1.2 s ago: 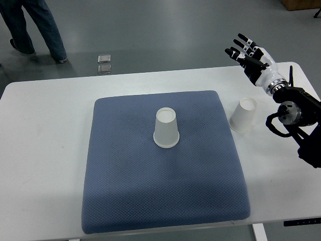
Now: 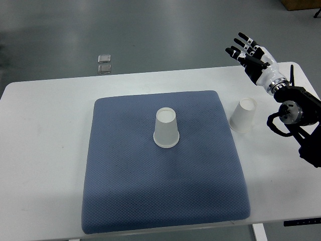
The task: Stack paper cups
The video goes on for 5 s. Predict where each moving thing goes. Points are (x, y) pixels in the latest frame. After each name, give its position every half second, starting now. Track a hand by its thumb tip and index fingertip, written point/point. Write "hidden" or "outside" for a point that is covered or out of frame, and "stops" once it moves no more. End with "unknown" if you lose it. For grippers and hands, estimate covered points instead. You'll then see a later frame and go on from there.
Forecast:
white paper cup: (243, 115) (243, 115) (243, 115) (243, 115) (243, 115) (243, 115) (243, 115) (243, 113) (236, 90) (211, 77) (182, 89)
white and black robot hand: (226, 50)/(239, 34) (231, 46)/(243, 27) (236, 52)/(243, 26) (239, 92)/(231, 56) (246, 112)/(229, 80) (249, 118)/(232, 91) (250, 119)/(236, 99) (248, 112)/(237, 98) (241, 89)/(232, 74) (217, 75)/(205, 59) (189, 84)/(172, 70)

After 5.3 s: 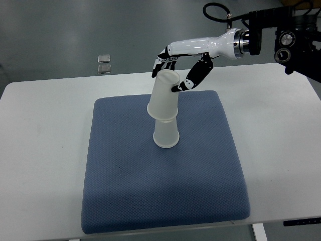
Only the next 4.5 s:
white paper cup: (164, 96) (165, 98) (165, 101) (165, 101) (167, 106) (167, 117) (166, 126) stops
white and black robot hand: (172, 90)/(153, 77) (171, 93)/(153, 80) (171, 96)/(153, 84) (170, 96)/(152, 84) (172, 101)/(154, 89) (179, 109)/(149, 83) (188, 93)/(163, 59) (226, 69)/(229, 39) (239, 63)/(256, 45) (229, 65)/(247, 51)

